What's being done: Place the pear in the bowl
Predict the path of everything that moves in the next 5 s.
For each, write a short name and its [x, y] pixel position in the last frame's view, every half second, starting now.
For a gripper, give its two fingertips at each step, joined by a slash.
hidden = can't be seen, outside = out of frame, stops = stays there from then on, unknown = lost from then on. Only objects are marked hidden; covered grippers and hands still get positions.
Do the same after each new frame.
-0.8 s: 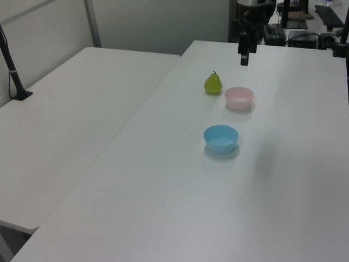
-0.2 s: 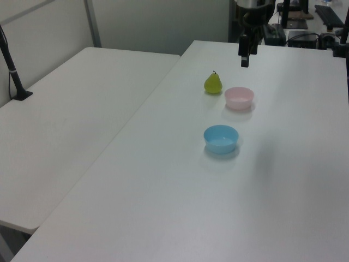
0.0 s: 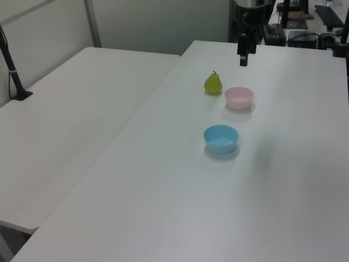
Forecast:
green pear: [213, 83] [213, 83] [213, 83] [213, 83] [213, 83] [213, 82] [218, 75] [230, 74] [237, 86] [238, 92] [239, 95]
gripper: [252, 54]/[244, 65] [239, 56]/[230, 66] [228, 64]/[217, 73] [225, 67]/[213, 76] [219, 76]/[208, 84] [214, 81]/[206, 88] [217, 68]/[209, 74] [235, 70]/[227, 77] [238, 82]/[231, 89] [239, 91]/[233, 98] [240, 89]/[232, 99]

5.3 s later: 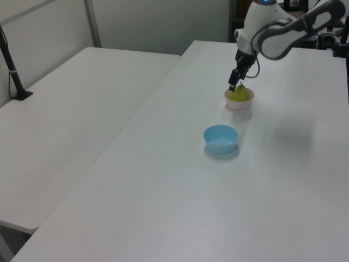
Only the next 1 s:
gripper: [241, 80]/[231, 91] [242, 57]/[233, 68] [254, 39]/[247, 52]

